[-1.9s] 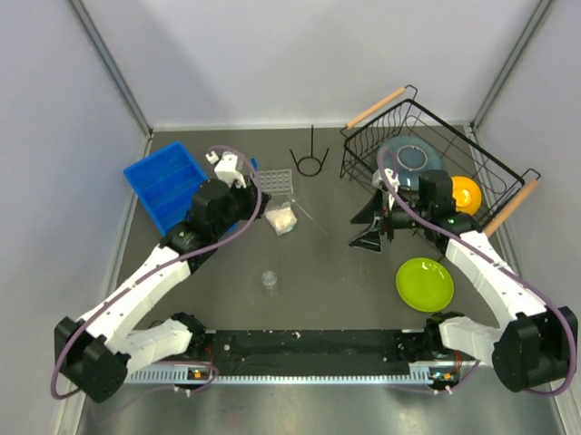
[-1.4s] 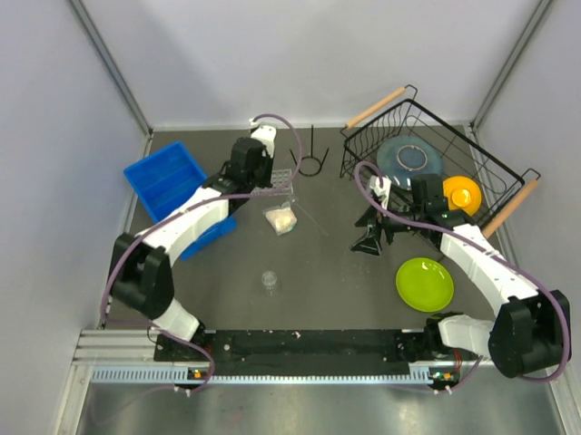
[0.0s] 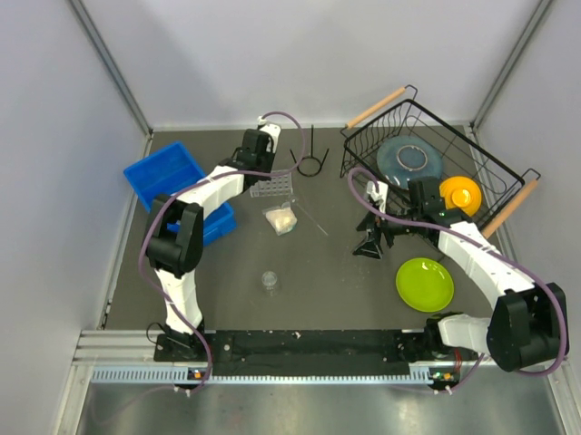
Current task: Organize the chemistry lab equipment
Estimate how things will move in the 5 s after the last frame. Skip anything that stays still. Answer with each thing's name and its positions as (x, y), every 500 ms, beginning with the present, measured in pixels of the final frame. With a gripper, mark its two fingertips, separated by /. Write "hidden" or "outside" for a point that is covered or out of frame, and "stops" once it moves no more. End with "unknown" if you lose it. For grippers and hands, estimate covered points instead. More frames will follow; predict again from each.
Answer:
long-stemmed glass funnel: (308, 216) (308, 216) (308, 216) (308, 216) (308, 216) (308, 216) (310, 215) (311, 217) (311, 218) (304, 219) (298, 222)
robot's left gripper: (261, 169)/(263, 170) (259, 169)/(265, 170) (254, 161)/(268, 164) (203, 176)/(235, 174) (205, 233)/(233, 231) (206, 238)/(233, 236) (208, 238)/(234, 236) (208, 238)/(234, 236) (231, 243)/(249, 239) (258, 234)/(266, 227) (284, 222)/(291, 217)
robot's right gripper: (352, 250)/(357, 229) (352, 251)/(357, 229) (353, 252)/(358, 231) (351, 247)/(358, 227) (315, 224)/(327, 208) (313, 224)/(321, 216) (314, 223)/(318, 220) (318, 221)/(318, 221) (320, 226)/(320, 226) (306, 229)/(306, 229) (300, 234)/(300, 234)

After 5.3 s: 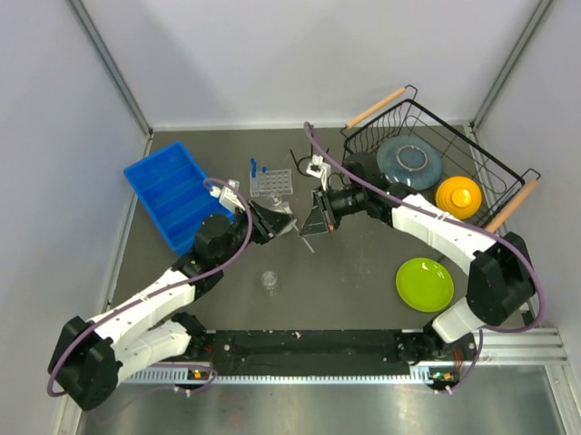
long-stemmed glass funnel: (293, 224) (262, 204) (232, 186) hidden (164, 160) (153, 159) (158, 164) (156, 166) hidden hidden hidden
robot's left gripper: (290, 217)/(293, 215) (290, 217)/(291, 217) (226, 175)/(226, 175) (179, 163)/(180, 163) (164, 149)/(164, 149) (153, 148)/(153, 149) (156, 154)/(157, 155) (152, 156)/(152, 156) (153, 163)/(156, 164) (147, 158)/(157, 161) (144, 156)/(164, 155)
robot's right gripper: (299, 233)/(299, 233) (298, 236)/(300, 233) (341, 209)/(347, 193) (345, 232)/(348, 213) (346, 234)/(348, 214) (345, 238)/(346, 222) (345, 238)/(345, 223) (346, 239)/(345, 225) (346, 239)/(345, 224) (347, 239)/(346, 223) (350, 239)/(352, 217)

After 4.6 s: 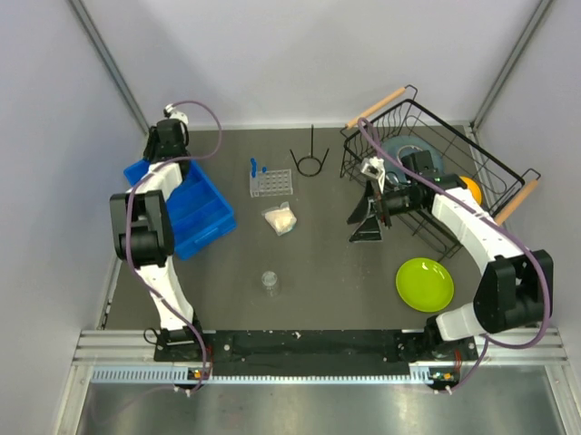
small plastic bag with white contents: (281, 219) (281, 219) (281, 219) (281, 219) (281, 219) (281, 219) (282, 217) (280, 217) (248, 202) (185, 185) (174, 177)
robot's left gripper: (144, 154)/(155, 156) (143, 161)/(170, 157) (177, 199)/(207, 193) (228, 243)/(247, 238) (251, 255)/(273, 247) (265, 240)/(283, 231) (271, 228)/(283, 222) (275, 225)/(276, 225) (259, 212)/(259, 212) (178, 195)/(178, 195) (170, 184)/(170, 184)
robot's right gripper: (347, 239)/(347, 222) (354, 237)/(358, 214) (379, 226)/(392, 197) (363, 244)/(370, 217) (360, 250)/(368, 225) (359, 253)/(367, 229) (358, 254)/(366, 230) (358, 255)/(366, 231) (358, 257)/(365, 233) stops

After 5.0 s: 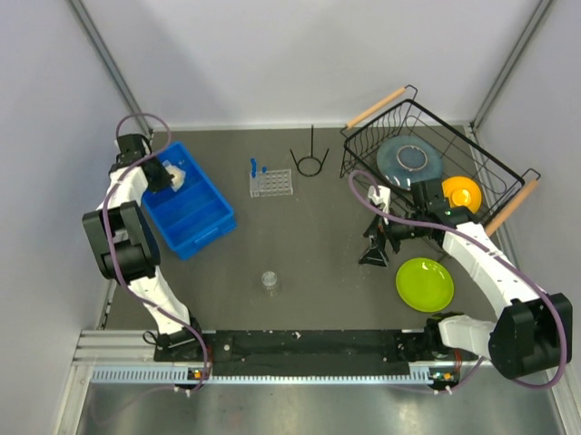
robot's left gripper: (170, 185)/(170, 185) (170, 194)/(176, 189) (161, 186)/(174, 176) (167, 182)/(171, 179) (171, 189)/(174, 187) (160, 175)/(173, 167) (205, 209)/(228, 204) (227, 236)/(253, 241) (247, 261)/(276, 272) (258, 269)/(286, 284) (261, 277)/(289, 291)

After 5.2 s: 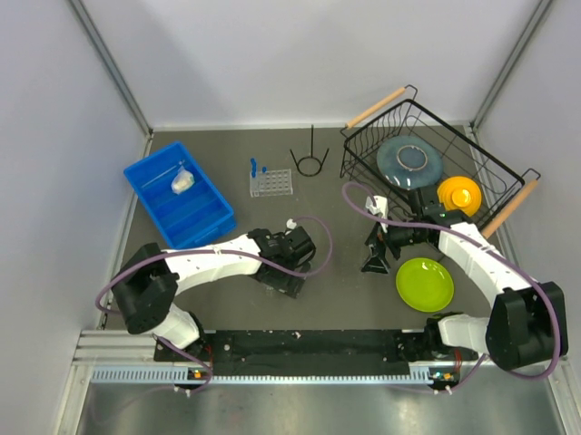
small clear glass jar: (270, 281) (270, 281) (268, 272) (224, 214) (201, 198) (197, 197) stops
robot's left gripper: (262, 280)/(289, 293) (267, 284)/(281, 290) (263, 271)/(278, 277) (211, 211)/(227, 209) (190, 198)/(205, 195) (188, 200)/(202, 197) (185, 205)/(204, 201) (175, 194)/(201, 188) (175, 202)/(205, 195) (195, 225)/(222, 223) (197, 227)/(224, 226)
robot's right gripper: (360, 268)/(365, 244) (360, 269)/(365, 245) (360, 269)/(365, 245) (360, 269)/(365, 245) (360, 269)/(364, 245) (360, 269)/(364, 245) (360, 269)/(364, 245) (360, 269)/(364, 245) (360, 269)/(365, 245) (331, 219)/(339, 192) (298, 168)/(314, 145)

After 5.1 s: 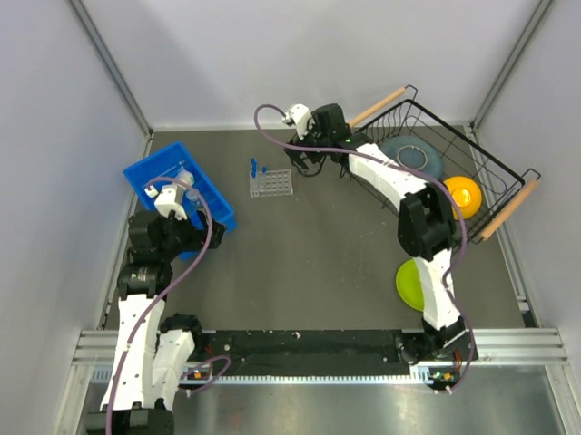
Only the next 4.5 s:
black wire tripod stand: (310, 158) (310, 158) hidden hidden hidden hidden (297, 230) (286, 234) hidden hidden
robot's left gripper: (196, 228)/(223, 226) (194, 228)/(222, 226) (194, 228)/(222, 226) (199, 226)/(226, 227) (233, 216)/(251, 231) (278, 229)/(291, 245) (288, 233)/(294, 236) (279, 238)/(279, 238) (206, 212)/(206, 212) (191, 208)/(191, 208)
robot's right gripper: (292, 163)/(309, 142) (286, 155)/(293, 148) (286, 153)/(286, 153) (273, 147)/(273, 147) (273, 163)/(273, 163) (278, 213)/(278, 213) (277, 211)/(277, 211) (277, 218)/(283, 205) (330, 223)/(334, 199) (338, 250)/(341, 226)

